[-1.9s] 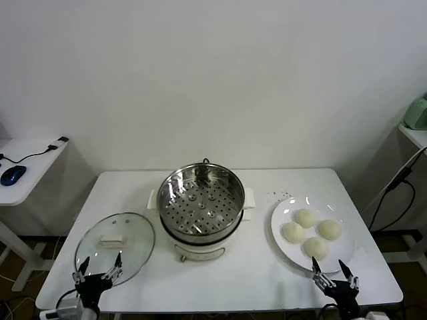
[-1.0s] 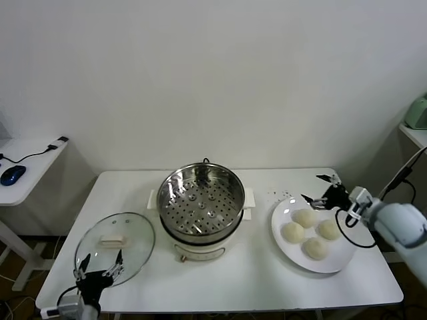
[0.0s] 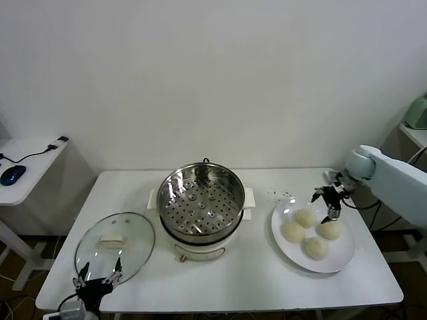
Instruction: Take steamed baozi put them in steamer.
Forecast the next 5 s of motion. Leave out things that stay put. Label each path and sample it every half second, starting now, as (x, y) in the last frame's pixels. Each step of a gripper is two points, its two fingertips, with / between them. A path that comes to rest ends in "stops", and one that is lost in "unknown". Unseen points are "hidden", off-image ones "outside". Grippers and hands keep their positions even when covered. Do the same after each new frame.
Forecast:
white baozi: (305, 218) (305, 218) (304, 215) (275, 183) (228, 173) (210, 184) (205, 186) (202, 187) stops
robot's right gripper: (311, 203)/(319, 224) (304, 208)/(311, 228) (304, 208)/(309, 223) (264, 160)/(273, 176) (210, 177)/(228, 185) (198, 180)/(216, 185) (192, 183)/(214, 188) (195, 174)/(219, 181) (268, 159)/(288, 177) (295, 205)/(304, 228) (296, 219)/(301, 243)

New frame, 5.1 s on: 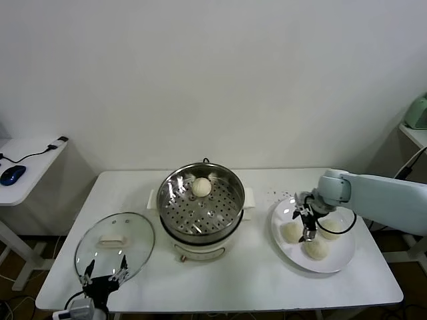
white baozi: (293, 232) (291, 231) (290, 193) (238, 194) (186, 195) (183, 205) stops
robot's right gripper: (295, 220)/(300, 243) (293, 220)/(297, 238) (280, 170)/(284, 189) (211, 164)/(214, 185) (186, 190)/(188, 209) (183, 192)/(185, 216) (215, 170)/(221, 194) (301, 199)/(310, 224) (318, 229)/(326, 254) (317, 235)/(323, 260) (315, 237)/(320, 257)

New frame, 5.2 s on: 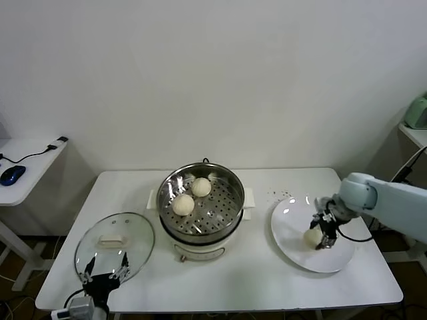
white baozi: (314, 238) (263, 201) (226, 186) (213, 203) (199, 219) (197, 223) stops
white baozi: hidden hidden (329, 229) (329, 229) (329, 229) (329, 229) (329, 229) (329, 229) (329, 229) (322, 223) (290, 194)
robot's right gripper: (311, 225)/(317, 245) (258, 164)/(272, 183) (204, 194)/(227, 201) (189, 217)/(211, 220) (184, 222)/(211, 225) (212, 182)/(238, 192) (302, 175)/(318, 196) (327, 208)/(337, 230) (330, 217)/(338, 239) (329, 220)/(335, 238) (315, 190)/(321, 209)

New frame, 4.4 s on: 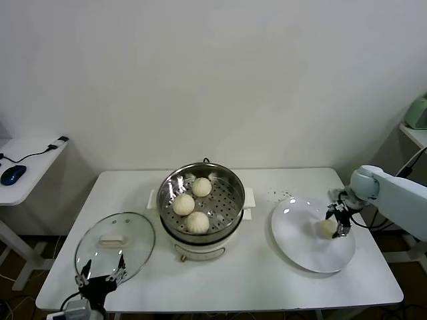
white baozi: (328, 229) (297, 200) (265, 171) (248, 176) (234, 190) (221, 204) stops
robot's left gripper: (90, 260)/(122, 254) (92, 256)/(124, 250) (94, 252)/(125, 247) (94, 252)/(125, 246) (95, 251)/(126, 245) (95, 250)/(126, 244) (96, 247)/(127, 242) (89, 237)/(121, 233) (82, 228)/(114, 227) (70, 224)/(102, 230) (92, 233)/(107, 245)
robot's right gripper: (329, 219)/(335, 239) (321, 201)/(327, 220) (268, 156)/(275, 176) (227, 178)/(234, 197) (223, 192)/(229, 211) (214, 186)/(221, 209) (203, 134)/(198, 158) (281, 125)/(263, 140) (318, 184)/(296, 190) (327, 240)/(303, 241) (334, 248)/(309, 247)

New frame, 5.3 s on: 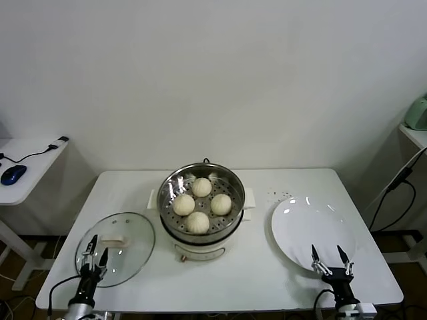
glass lid with white handle: (115, 249) (115, 249) (115, 249) (104, 235) (94, 220) (132, 212) (171, 204) (201, 198) stops
robot's left gripper: (97, 235)/(108, 248) (100, 226)/(110, 239) (105, 227)/(111, 235) (105, 231)/(106, 232) (84, 203)/(85, 204) (112, 174)/(113, 176) (166, 171)/(167, 173) (197, 175)/(198, 177) (196, 175)/(197, 177) (197, 178)/(197, 180) (193, 174)/(197, 188)
robot's right gripper: (337, 248)/(311, 247) (338, 248)/(312, 247) (335, 247)/(309, 246) (337, 244)/(311, 243) (344, 243)/(317, 241) (345, 241)/(318, 240) (345, 242)/(317, 241) (348, 245)/(320, 244) (349, 247)/(320, 246) (348, 247)/(320, 245) (344, 246)/(316, 245)

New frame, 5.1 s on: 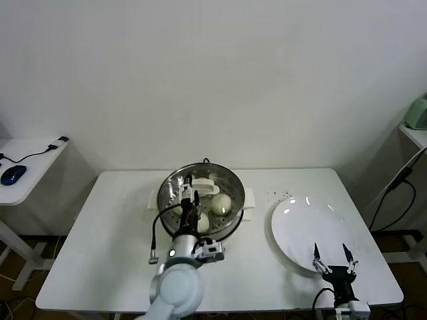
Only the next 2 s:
robot's left gripper: (190, 173)/(197, 190) (161, 176)/(183, 193) (108, 200)/(139, 205) (106, 224)/(134, 225) (106, 231)/(133, 231)
robot's right gripper: (342, 246)/(314, 245) (337, 243)/(309, 242) (337, 240)/(309, 238) (338, 241)/(310, 239) (338, 243)/(310, 241)

